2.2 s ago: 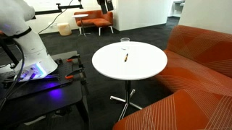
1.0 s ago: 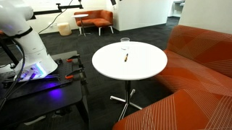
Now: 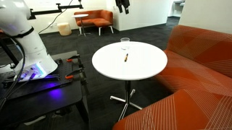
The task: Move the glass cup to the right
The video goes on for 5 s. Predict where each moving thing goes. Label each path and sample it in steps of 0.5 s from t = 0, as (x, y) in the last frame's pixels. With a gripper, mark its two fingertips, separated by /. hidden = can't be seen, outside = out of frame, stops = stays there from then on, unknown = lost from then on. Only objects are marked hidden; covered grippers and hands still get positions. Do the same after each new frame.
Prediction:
gripper: (128, 13)/(122, 12) (128, 17)/(122, 16) (129, 24)/(123, 22) (131, 32)/(125, 29) (130, 36)/(124, 33) (129, 39)/(124, 35) (130, 42)/(125, 39) (130, 44)/(125, 40) (130, 44)/(126, 41) (129, 44)/(127, 43) (128, 44)/(128, 44)

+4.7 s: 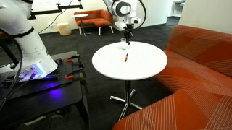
clear glass cup: (125, 44) (126, 43) (127, 44) (129, 44) (131, 44) (133, 46) (133, 49) (134, 51) (135, 53) (137, 56) (137, 58)
gripper: (129, 44)/(127, 43) (128, 44)/(128, 44) (129, 44)/(128, 44) (131, 44)/(131, 44) (134, 45)/(133, 44) (134, 47)/(134, 47) (135, 49)/(134, 49) (135, 52)/(135, 51) (136, 54)/(136, 53) (137, 56)/(137, 56) (137, 58)/(137, 58)

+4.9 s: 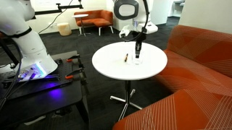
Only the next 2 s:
gripper: (138, 58)/(138, 57) (135, 61)/(135, 60) (134, 61)/(135, 59) (133, 57)/(135, 52) (132, 44)/(133, 40)

